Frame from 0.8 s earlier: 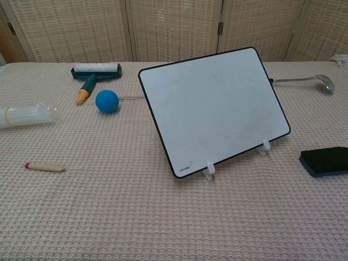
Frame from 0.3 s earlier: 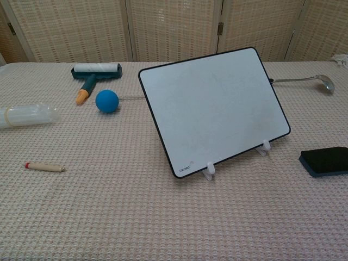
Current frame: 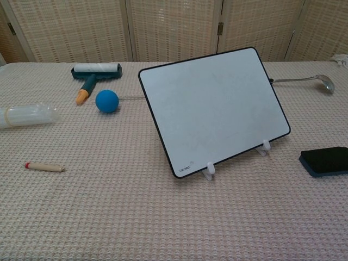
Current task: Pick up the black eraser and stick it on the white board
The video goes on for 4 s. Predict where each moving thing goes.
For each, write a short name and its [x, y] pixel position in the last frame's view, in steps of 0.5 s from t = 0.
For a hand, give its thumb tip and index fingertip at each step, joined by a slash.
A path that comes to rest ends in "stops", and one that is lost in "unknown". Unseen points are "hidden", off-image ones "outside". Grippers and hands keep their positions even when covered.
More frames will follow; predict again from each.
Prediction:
black eraser with blue base: [327, 161] [327, 161] [327, 161] [331, 164] [322, 140] [277, 92] [242, 83] [233, 85] [232, 86]
five-fingered robot hand: outside outside [347, 174]/[328, 139] [347, 178]/[328, 150] [336, 152]/[318, 127] [287, 107]/[277, 78] [251, 97]/[240, 69] [243, 96]/[228, 47] [327, 113]/[302, 60]

